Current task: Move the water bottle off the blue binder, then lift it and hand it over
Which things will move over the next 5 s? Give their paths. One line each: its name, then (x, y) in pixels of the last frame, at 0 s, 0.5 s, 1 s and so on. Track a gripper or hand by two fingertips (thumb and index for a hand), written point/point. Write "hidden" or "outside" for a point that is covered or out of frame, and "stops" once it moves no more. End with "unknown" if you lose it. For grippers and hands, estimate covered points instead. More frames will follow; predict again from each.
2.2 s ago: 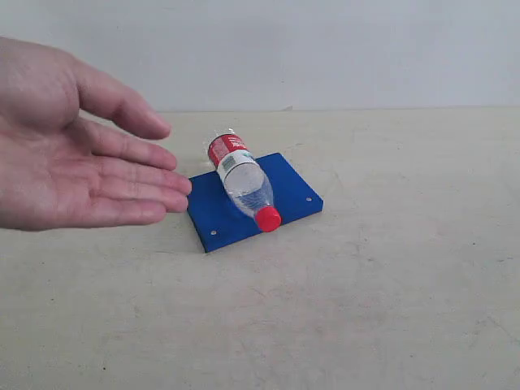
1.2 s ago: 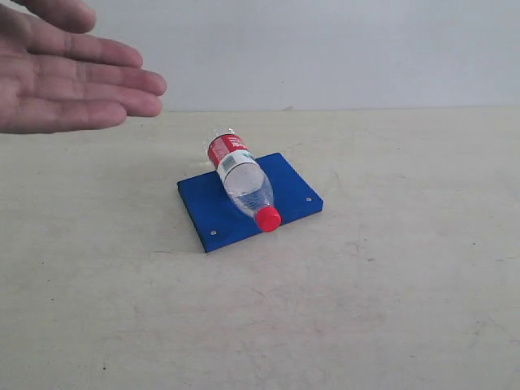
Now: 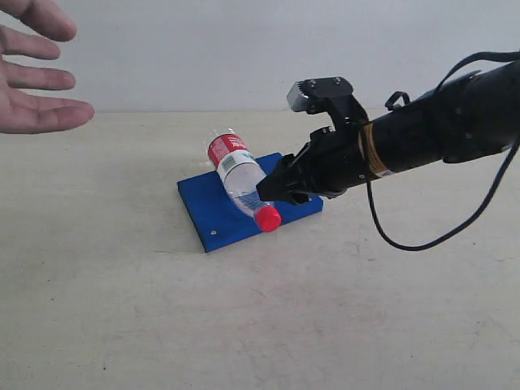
clear water bottle with red cap: (241, 177) (241, 173) (241, 169) (296, 146) (351, 131) (378, 136) (404, 141) (429, 147) (451, 154) (448, 153) (443, 150)
human hand: (75, 32)/(59, 52) (65, 39)/(50, 66) (55, 46)/(41, 79) (52, 44)/(42, 79) (56, 47)/(54, 79) (84, 70)/(95, 106) (101, 88)/(121, 124) (99, 94)/(122, 123) (95, 97)/(121, 122) (95, 98)/(125, 122) (95, 95)/(128, 118)
robot's right gripper: (257, 194)/(285, 184) (250, 224)/(277, 214) (251, 225)/(269, 219) (296, 146)/(316, 141) (359, 137)/(382, 129) (381, 96)/(407, 88) (404, 93)/(431, 83) (412, 90)/(440, 79) (431, 82)/(461, 72) (432, 78)/(463, 77) (440, 83)/(472, 78)

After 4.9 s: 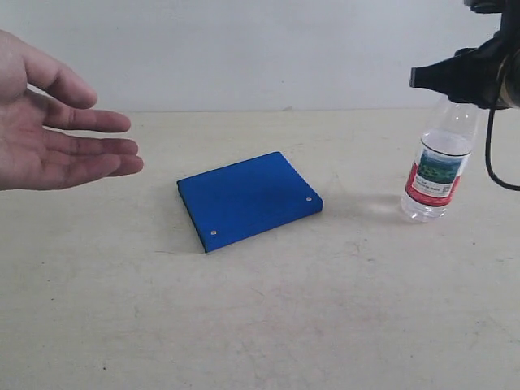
blue binder: (249, 201) (249, 201) (249, 201) (249, 201) (249, 201) (249, 201) (249, 201) (249, 201) (251, 203) (261, 213) (273, 220)
human hand: (96, 101)/(129, 124) (92, 74)/(122, 95) (67, 38)/(96, 49) (37, 0)/(67, 0) (20, 0)/(53, 0) outside outside outside outside outside outside
robot's left gripper: outside outside outside outside outside outside (96, 170)/(99, 170) (185, 149)/(208, 146) (199, 176)/(218, 173) (205, 201)/(219, 195) (213, 218)/(219, 216)
robot's right gripper: (450, 82)/(480, 80) (444, 23)/(497, 16) (221, 51)/(221, 50) (230, 237)/(242, 228) (223, 262)/(255, 239) (225, 257)/(258, 237) (269, 264)/(299, 270) (264, 240)/(290, 251) (252, 230)/(276, 246) (259, 231)/(284, 245) (292, 232)/(321, 241)

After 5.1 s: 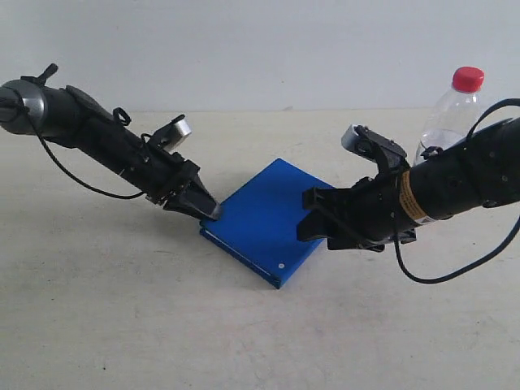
blue binder: (275, 221) (272, 222) (271, 223) (272, 223) (277, 227) (277, 227) (277, 227) (280, 229) (295, 235) (323, 245) (338, 250)
robot's left gripper: (218, 219)/(221, 218) (208, 197)/(209, 196) (201, 164)/(203, 163) (199, 200)/(225, 194) (226, 216)/(243, 203) (217, 215)/(232, 205) (210, 209)/(226, 203) (211, 201)/(237, 205) (253, 219)/(269, 214) (279, 230)/(298, 225) (287, 238)/(308, 233)
robot's right gripper: (294, 234)/(323, 243) (298, 249)/(328, 257) (284, 253)/(311, 261) (279, 254)/(307, 264) (275, 253)/(302, 263) (273, 254)/(299, 264) (284, 206)/(284, 206) (338, 145)/(339, 144) (387, 144)/(387, 144) (375, 257)/(381, 256) (368, 263)/(403, 263)

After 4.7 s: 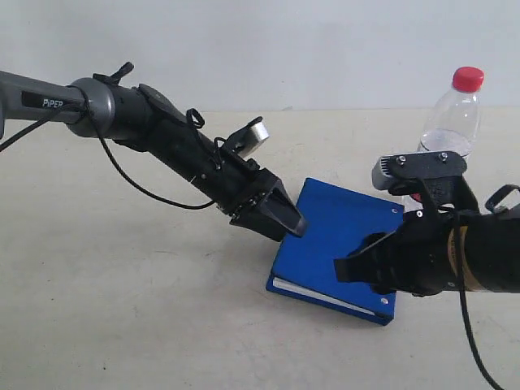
blue binder: (338, 250) (338, 251) (337, 251) (331, 244) (325, 239) (301, 234) (276, 228) (244, 234) (239, 244) (248, 245) (246, 246)
robot's left gripper: (287, 237)/(308, 233) (287, 238)/(307, 234) (289, 241)/(309, 235) (297, 234)/(315, 226) (287, 228)/(289, 227) (251, 228)/(253, 228) (256, 185)/(257, 185) (239, 194)/(245, 194) (219, 247)/(237, 250) (209, 221)/(244, 229) (205, 179)/(242, 189)
robot's right gripper: (348, 266)/(380, 261) (381, 269)/(411, 281) (360, 285)/(387, 300) (351, 281)/(376, 295) (348, 277)/(372, 289) (325, 262)/(362, 276) (305, 265)/(335, 284) (297, 237)/(310, 251) (301, 243)/(307, 247) (302, 240)/(308, 244) (300, 244)/(306, 248)

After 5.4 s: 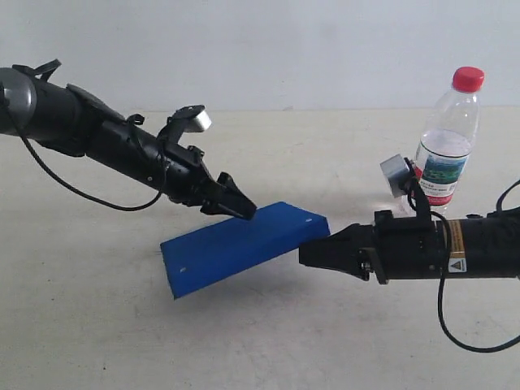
blue binder: (242, 248) (220, 258) (226, 270) (228, 276) (232, 275) (241, 273) (248, 268) (246, 252) (253, 197) (252, 197) (250, 204)
robot's left gripper: (228, 200)/(255, 213) (240, 193)/(256, 192) (216, 209)/(238, 202) (153, 233)/(187, 221) (149, 278)/(186, 261) (204, 251)/(230, 225) (221, 240)/(223, 239) (219, 210)/(221, 208) (224, 165)/(225, 164) (224, 165)/(225, 163) (224, 169)/(225, 167)
robot's right gripper: (296, 254)/(296, 254) (263, 270)/(268, 271) (263, 256)/(279, 267) (258, 253)/(286, 267) (264, 242)/(294, 251) (272, 248)/(304, 256) (271, 252)/(294, 257) (259, 181)/(281, 192) (271, 252)/(299, 278) (266, 233)/(292, 261) (264, 227)/(287, 261)

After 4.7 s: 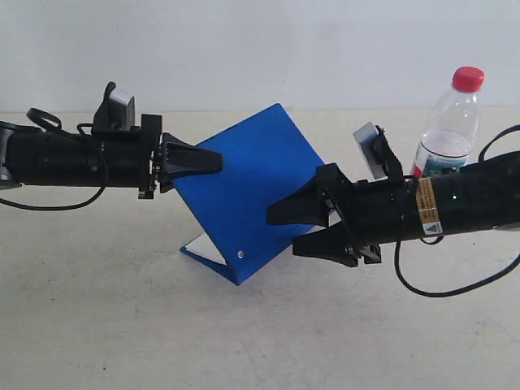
blue binder: (252, 198) (249, 207) (242, 226) (238, 252) (206, 237) (133, 169) (130, 91) (146, 45) (218, 2) (198, 11) (177, 19)
human hand: outside (171, 15)/(207, 0) (168, 3)/(204, 0) outside outside (141, 111)/(229, 85) (122, 60)/(193, 27) (102, 11)/(167, 0) outside outside outside
robot's left gripper: (224, 167)/(225, 165) (223, 174)/(224, 172) (203, 224)/(228, 197) (173, 157)/(193, 141) (168, 123)/(169, 123) (138, 147)/(140, 147) (136, 146)/(138, 146) (59, 47)/(62, 49) outside outside outside
robot's right gripper: (264, 215)/(288, 245) (259, 231)/(277, 264) (268, 220)/(274, 231) (264, 237)/(269, 244) (250, 219)/(255, 216) (175, 150)/(187, 134) (162, 98)/(189, 66) outside outside (457, 268)/(457, 268) (466, 250)/(466, 250)

